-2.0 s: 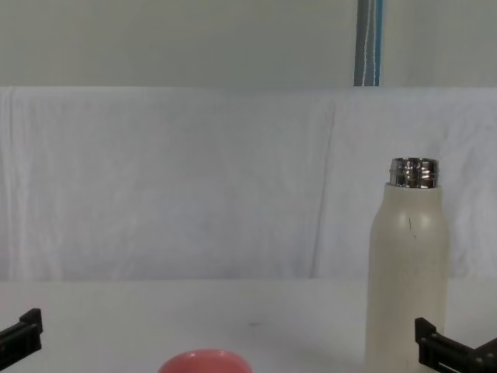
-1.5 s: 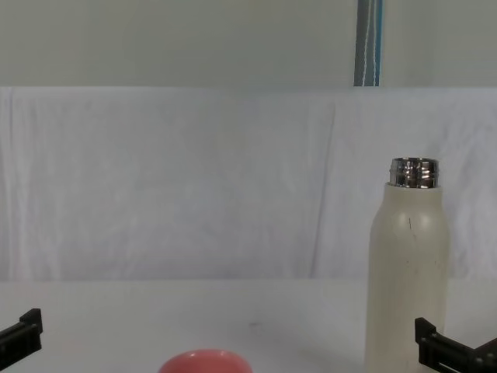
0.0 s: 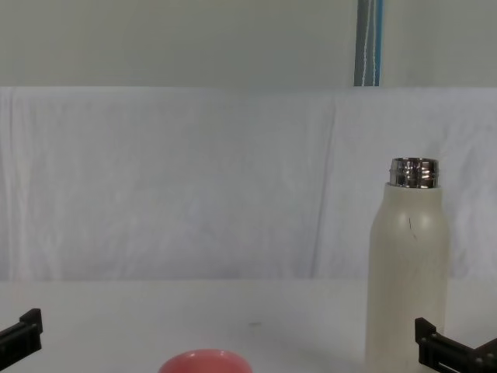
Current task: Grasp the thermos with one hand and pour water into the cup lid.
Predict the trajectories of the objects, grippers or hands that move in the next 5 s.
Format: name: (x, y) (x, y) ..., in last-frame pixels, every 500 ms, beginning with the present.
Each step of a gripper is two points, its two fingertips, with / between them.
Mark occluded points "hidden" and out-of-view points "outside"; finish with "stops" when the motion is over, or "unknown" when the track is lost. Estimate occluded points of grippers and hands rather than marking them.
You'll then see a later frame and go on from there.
right gripper: (419, 329)/(495, 319) (419, 330)/(495, 319) (414, 320)/(491, 308) (408, 308)/(481, 298) (394, 304)/(465, 293) (385, 311)/(454, 301) (382, 315)/(450, 306) (377, 313)/(447, 307) (370, 311)/(441, 305) (365, 310)/(437, 305) (361, 309)/(434, 305)

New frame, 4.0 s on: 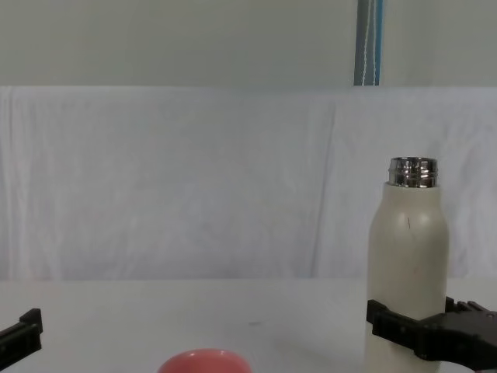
cream thermos bottle: (407, 278) (404, 278) (402, 277) (399, 277) (401, 277) (404, 273) (412, 255) (404, 248) (396, 241) (388, 242) (380, 253)
right gripper: (370, 311)/(441, 305) (365, 310)/(437, 305) (361, 309)/(434, 305) (356, 309)/(430, 305) (358, 309)/(429, 305) (360, 303)/(432, 299) (367, 282)/(442, 276) (362, 281)/(436, 264) (357, 280)/(431, 251) (353, 285)/(425, 244) (351, 297)/(417, 242)

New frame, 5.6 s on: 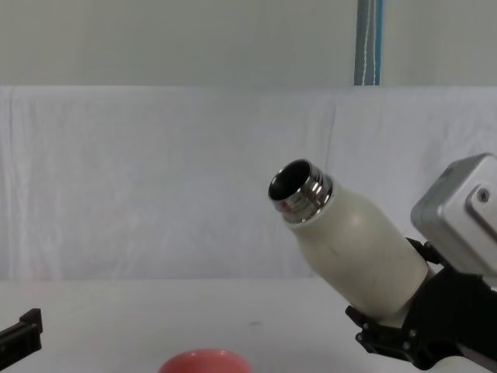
cream thermos bottle: (370, 267) (364, 280) (358, 287) (352, 287) (346, 288) (339, 293) (334, 297) (332, 297) (332, 295) (332, 294) (327, 294)
right gripper: (349, 312)/(407, 241) (348, 326)/(395, 248) (346, 332)/(386, 249) (346, 333)/(380, 247) (346, 333)/(374, 245) (343, 337)/(363, 247) (342, 339)/(356, 248) (341, 337)/(354, 247) (341, 335)/(353, 245) (341, 334)/(352, 243) (339, 333)/(347, 242)

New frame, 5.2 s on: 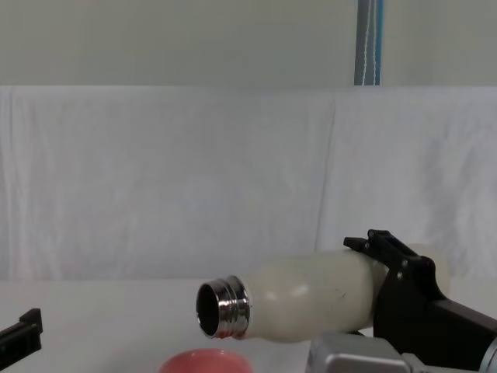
cream thermos bottle: (326, 294) (327, 291) (329, 291) (331, 290) (333, 289) (333, 289) stops
right gripper: (338, 333)/(346, 242) (339, 332)/(345, 239) (341, 332)/(347, 239) (343, 332)/(349, 238) (344, 331)/(350, 237) stops

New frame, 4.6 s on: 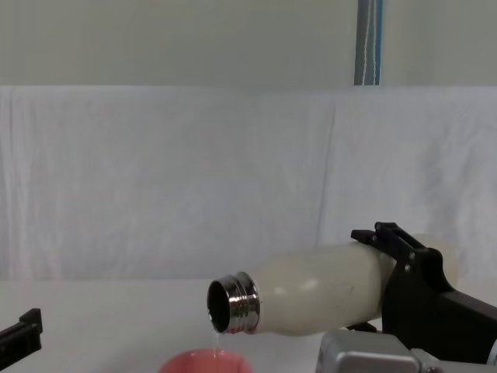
cream thermos bottle: (335, 285) (336, 286) (337, 287) (337, 289) (336, 290) (336, 291) (335, 290) (342, 270) (366, 242) (407, 220) (440, 206)
right gripper: (346, 327)/(353, 234) (347, 328)/(353, 235) (348, 329)/(354, 236) (349, 330)/(354, 236) (348, 331)/(353, 238) (347, 332)/(352, 239) (343, 330)/(352, 239) (339, 314)/(363, 225) (345, 281)/(393, 207) (373, 260)/(441, 215) (397, 246)/(480, 227)

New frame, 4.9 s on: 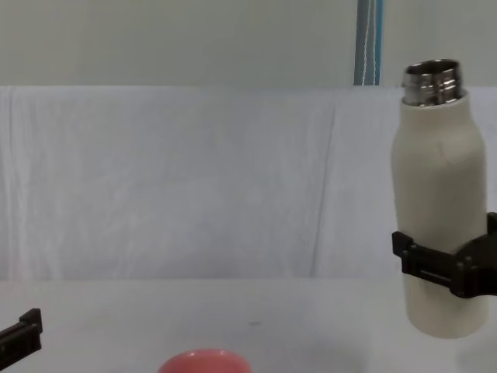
cream thermos bottle: (440, 202) (444, 223) (448, 244) (448, 261) (429, 263) (410, 265) (406, 268) (405, 270) stops
right gripper: (396, 242)/(479, 222) (400, 260)/(481, 246) (403, 277)/(483, 269) (403, 291)/(480, 288) (385, 291)/(460, 288) (368, 291)/(439, 288) (364, 294)/(434, 290) (363, 297)/(433, 293) stops

